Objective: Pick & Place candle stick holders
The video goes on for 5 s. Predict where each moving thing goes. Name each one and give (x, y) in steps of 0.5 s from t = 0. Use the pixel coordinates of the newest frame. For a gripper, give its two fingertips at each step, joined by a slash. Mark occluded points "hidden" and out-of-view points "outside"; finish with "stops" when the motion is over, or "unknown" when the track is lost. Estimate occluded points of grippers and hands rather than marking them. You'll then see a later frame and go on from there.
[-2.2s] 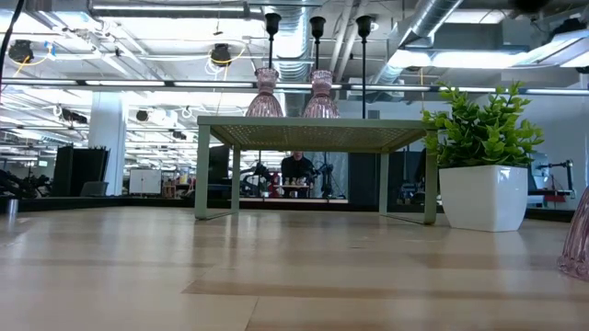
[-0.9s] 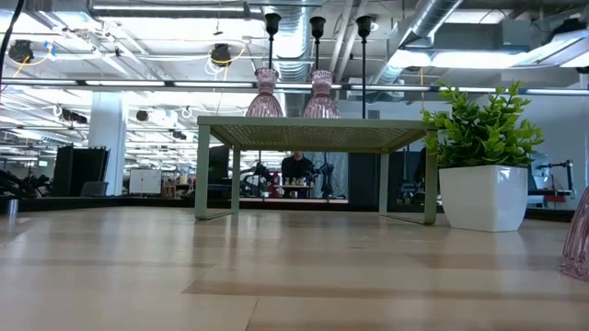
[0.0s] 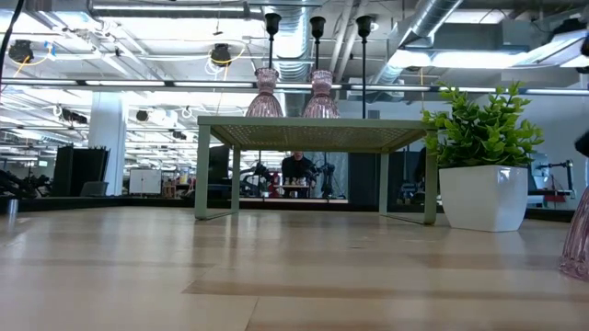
pink ribbed glass candlestick holder: (582, 234) (585, 257) (586, 263) stops
robot's left gripper: outside outside outside outside outside outside outside outside (300, 53)/(300, 52) (336, 64)/(335, 62) (341, 73)/(340, 72)
robot's right gripper: outside outside/(586, 163) outside/(576, 178) outside/(551, 131) outside/(569, 163) outside/(582, 142) outside/(575, 147) outside outside outside outside

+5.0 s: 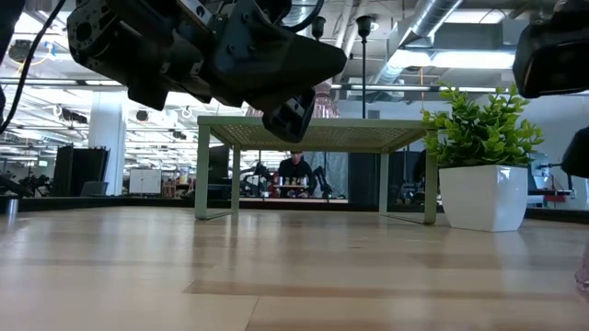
pink ribbed glass candlestick holder: (586, 267) (586, 267) (583, 255) (579, 244) (577, 238) (583, 253) (583, 253) (578, 188) (469, 186) (436, 186) (433, 186)
robot's left gripper: (341, 73)/(340, 72) (340, 73)/(340, 72) (346, 75)/(345, 74) (353, 7)/(352, 7) (351, 12)/(351, 12) (350, 10)/(350, 10) (350, 10)/(350, 10) (348, 16)/(348, 15) (344, 30)/(344, 30) (341, 28)/(341, 28) (340, 28)/(340, 27)
robot's right gripper: outside outside outside outside outside outside outside (581, 88)/(581, 88) (454, 133)/(454, 133) (427, 70)/(427, 70) (506, 6)/(506, 6)

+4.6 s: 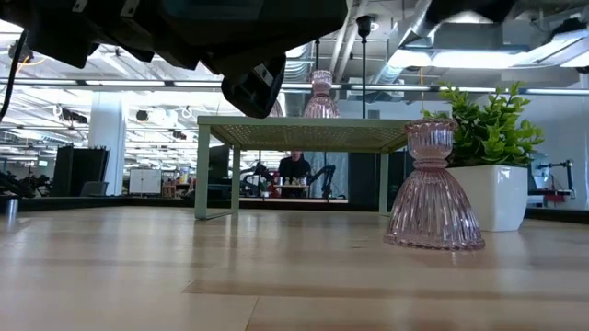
robot's left gripper: (341, 29)/(341, 28) (340, 28)/(340, 27) (340, 28)/(340, 27) (340, 28)/(340, 28) (340, 28)/(340, 27) (340, 29)/(340, 28) (332, 44)/(332, 43) (329, 50)/(329, 49) stops
robot's right gripper: (432, 30)/(432, 30) (522, 33)/(522, 33) (545, 117)/(545, 117) (521, 124)/(521, 124) (509, 133)/(493, 147) (532, 88)/(507, 114) (500, 195)/(491, 202) (494, 167)/(486, 172) (476, 207)/(470, 210) (473, 209)/(470, 210) (469, 169)/(469, 169)

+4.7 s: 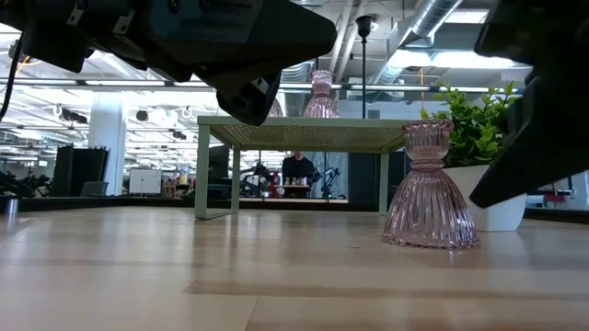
pink ribbed glass candlestick holder: (429, 186) (429, 186) (429, 186) (429, 186) (431, 184) (425, 155) (401, 90) (382, 42) (380, 61) (379, 80) (377, 96)
robot's left gripper: (330, 52)/(330, 51) (330, 52)/(330, 51) (330, 52)/(330, 51) (328, 57)/(328, 56) (327, 61)/(326, 60) (300, 46)/(299, 45) (177, 5)/(175, 3) outside outside outside outside
robot's right gripper: (474, 205)/(474, 205) (463, 166)/(462, 166) (454, 171)/(450, 173) (400, 171)/(413, 174) (395, 173)/(406, 175) (401, 142)/(406, 145) (372, 44)/(378, 53) (362, 39)/(369, 47) (369, 87)/(376, 92) (361, 90)/(369, 94) (361, 98)/(369, 102)

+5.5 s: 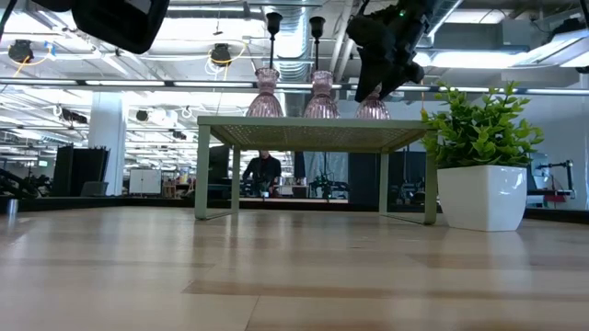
pink ribbed glass candlestick holder: (373, 97) (379, 97) (381, 97) stops
robot's right gripper: (359, 102)/(368, 106) (369, 105)/(376, 109) (371, 107)/(381, 112) (359, 71)/(371, 81) (378, 3)/(384, 19) outside outside outside outside outside outside

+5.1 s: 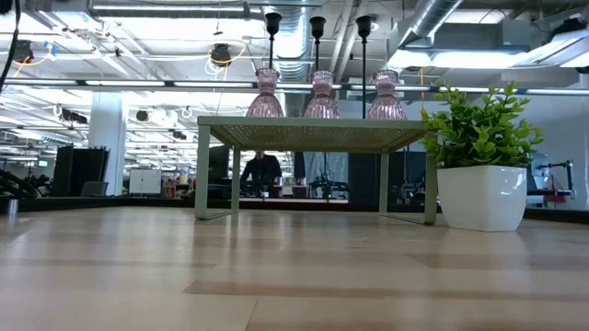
robot's right gripper: outside outside outside outside outside (560, 28)/(560, 28) outside (548, 53)/(548, 53) (472, 95)/(472, 95) (466, 98)/(466, 98) (466, 97)/(466, 97)

